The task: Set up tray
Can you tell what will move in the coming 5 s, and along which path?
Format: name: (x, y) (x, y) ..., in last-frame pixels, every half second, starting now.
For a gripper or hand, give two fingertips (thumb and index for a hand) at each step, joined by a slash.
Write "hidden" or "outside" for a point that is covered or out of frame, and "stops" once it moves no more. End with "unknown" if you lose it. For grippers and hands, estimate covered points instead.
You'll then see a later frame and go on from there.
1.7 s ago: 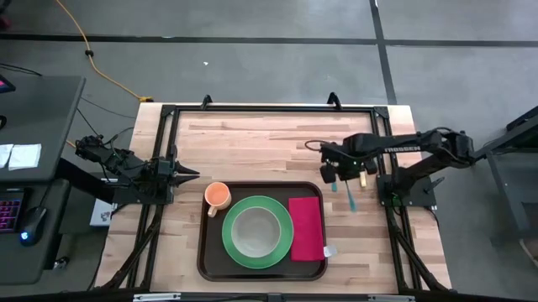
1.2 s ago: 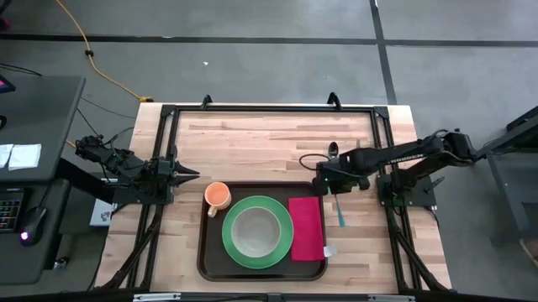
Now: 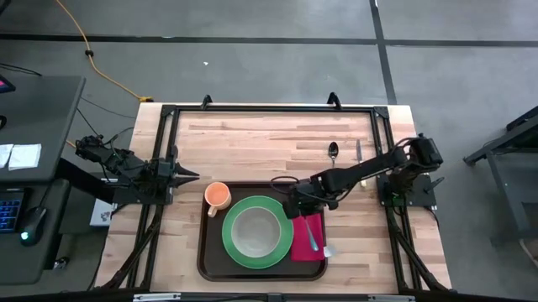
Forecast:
human hand on the left: outside outside outside outside outside outside outside outside outside (446, 1)/(448, 8) (437, 29)/(439, 45)
human hand on the right: outside outside outside outside (62, 11)/(57, 17) (117, 18)/(110, 26) outside outside outside (387, 16)/(402, 18) (415, 24)/(413, 34)
robot's right gripper: (302, 215)/(302, 215) (304, 219)/(304, 219) (305, 216)/(305, 216) (303, 219)/(304, 219) (306, 217)/(306, 217) (303, 221)/(303, 221) (302, 222)/(304, 221) (301, 221)/(304, 221) (306, 221)/(309, 220) (307, 224)/(311, 224) (307, 216)/(309, 216)

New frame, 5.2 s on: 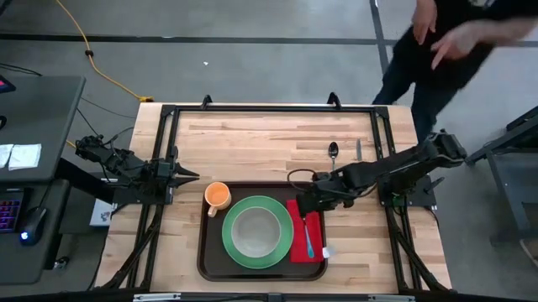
human hand on the left: (432, 48)/(433, 69) (398, 107)/(402, 136) (399, 112)/(404, 128) (440, 86)/(429, 93) (471, 104)/(466, 113) (471, 105)/(466, 112) (471, 104)/(465, 110) (471, 99)/(464, 105) (473, 83)/(463, 90) (475, 53)/(464, 65) (452, 46)/(444, 56)
human hand on the right: (434, 30)/(421, 44) (487, 50)/(477, 60) (509, 42)/(491, 52) (480, 3)/(458, 20) outside outside (467, 38)/(430, 41) outside outside (471, 55)/(459, 63) (447, 27)/(432, 37)
robot's right gripper: (312, 210)/(313, 210) (317, 204)/(317, 204) (317, 203)/(317, 203) (316, 200)/(316, 200) (322, 196)/(322, 196) (326, 192)/(326, 192) (326, 187)/(327, 187) (330, 180)/(332, 179) (329, 175)/(332, 174) (325, 176)/(333, 175) (323, 176)/(334, 175)

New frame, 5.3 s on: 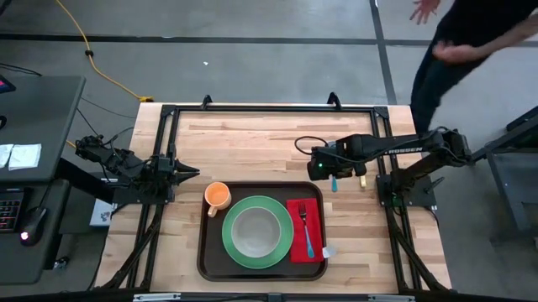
human hand on the left: (440, 43)/(434, 52) (406, 53)/(406, 66) (348, 36)/(345, 45) (356, 14)/(357, 22) outside outside outside outside outside outside outside
human hand on the right: (435, 13)/(418, 23) (404, 17)/(397, 23) outside outside outside outside outside outside outside outside outside
robot's right gripper: (323, 176)/(334, 175) (324, 167)/(335, 166) (326, 169)/(336, 170) (326, 168)/(335, 169) (327, 164)/(336, 164) (328, 167)/(338, 167) (329, 166)/(338, 166) (331, 166)/(340, 166) stops

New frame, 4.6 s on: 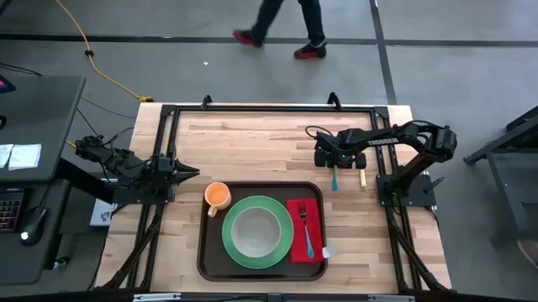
spoon with blue handle: (335, 166) (336, 166) (337, 166) (337, 166) (333, 163) (333, 163) (334, 166) (335, 169) (337, 164) (334, 173) (330, 181)
robot's right gripper: (333, 166)/(339, 166) (334, 165)/(338, 166) (336, 165)/(338, 165) (336, 165)/(336, 165) (333, 160)/(333, 160) (332, 163)/(333, 163) (334, 166)/(334, 166) (335, 169)/(335, 169) (337, 165)/(337, 165) (333, 173)/(333, 173) (329, 180)/(329, 180)

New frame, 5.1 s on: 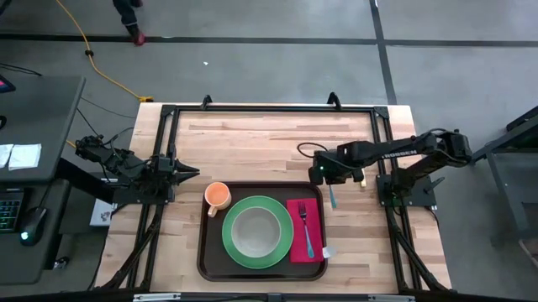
spoon with blue handle: (329, 182) (324, 185) (319, 194) (314, 196) (312, 196) (306, 208) stops
robot's right gripper: (328, 181)/(328, 181) (323, 186)/(323, 186) (317, 194)/(317, 194) (312, 194)/(312, 194) (310, 194)/(310, 194) (308, 196)/(308, 196) (309, 200)/(309, 200) (307, 213)/(308, 213) stops

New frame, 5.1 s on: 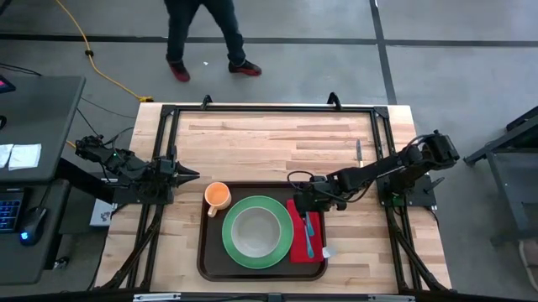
robot's right gripper: (307, 211)/(309, 211) (303, 210)/(309, 209) (307, 207)/(313, 206) (314, 196)/(320, 195) (311, 210)/(317, 207) (305, 201)/(312, 199) (301, 188)/(307, 187) stops

